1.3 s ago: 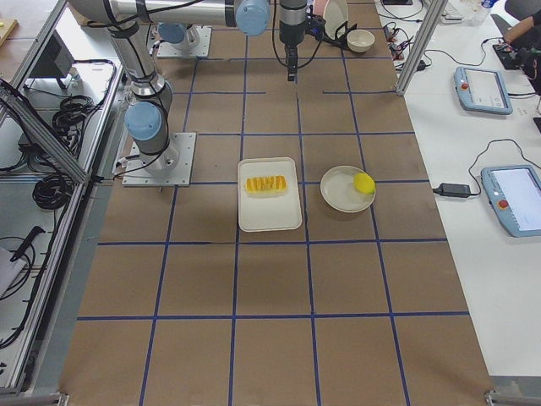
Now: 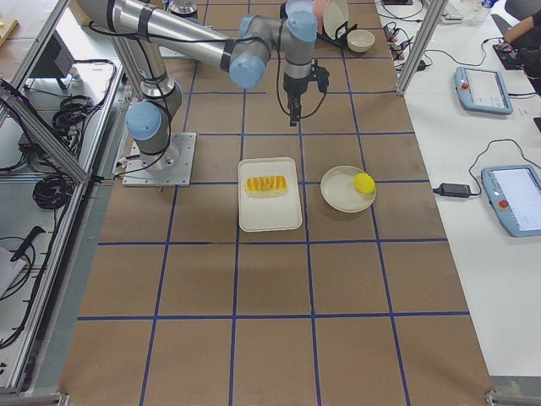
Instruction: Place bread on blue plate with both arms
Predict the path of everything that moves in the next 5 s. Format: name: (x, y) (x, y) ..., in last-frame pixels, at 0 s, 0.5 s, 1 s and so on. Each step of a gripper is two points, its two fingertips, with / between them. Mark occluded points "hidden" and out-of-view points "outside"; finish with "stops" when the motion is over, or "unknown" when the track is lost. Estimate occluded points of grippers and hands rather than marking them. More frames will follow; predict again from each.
yellow-orange ridged bread: (266, 184) (266, 184) (266, 184) (266, 184) (267, 182) (269, 160) (274, 120) (278, 98) (281, 90) (284, 81) (286, 79)
blue plate: (301, 11) (301, 11) (301, 11) (301, 11) (301, 11) hidden hidden hidden hidden (300, 69) (300, 76)
left gripper: (293, 126)/(294, 120) (286, 148)/(286, 140) (278, 169)/(279, 161) (271, 190)/(271, 181) (271, 187)/(271, 179) (273, 163)/(273, 156) (277, 123)/(277, 116) (281, 101)/(281, 94) (285, 92)/(285, 86) (289, 84)/(288, 78) (290, 81)/(290, 75)

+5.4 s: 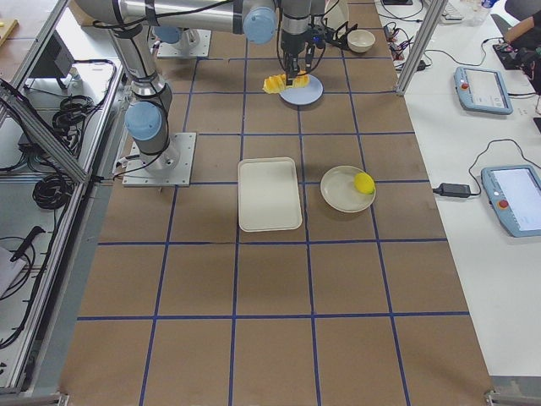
yellow-orange ridged bread: (286, 82) (293, 80) (299, 79) (302, 81) (306, 83) (305, 87) stops
left gripper: (290, 85)/(289, 79) (297, 83)/(296, 77) (303, 82)/(301, 76) (306, 84)/(305, 78) (310, 86)/(308, 80) (311, 89)/(309, 83) (317, 87)/(315, 82) (329, 78)/(328, 73) (316, 77)/(315, 72) (302, 76)/(302, 71) (294, 76)/(294, 71)

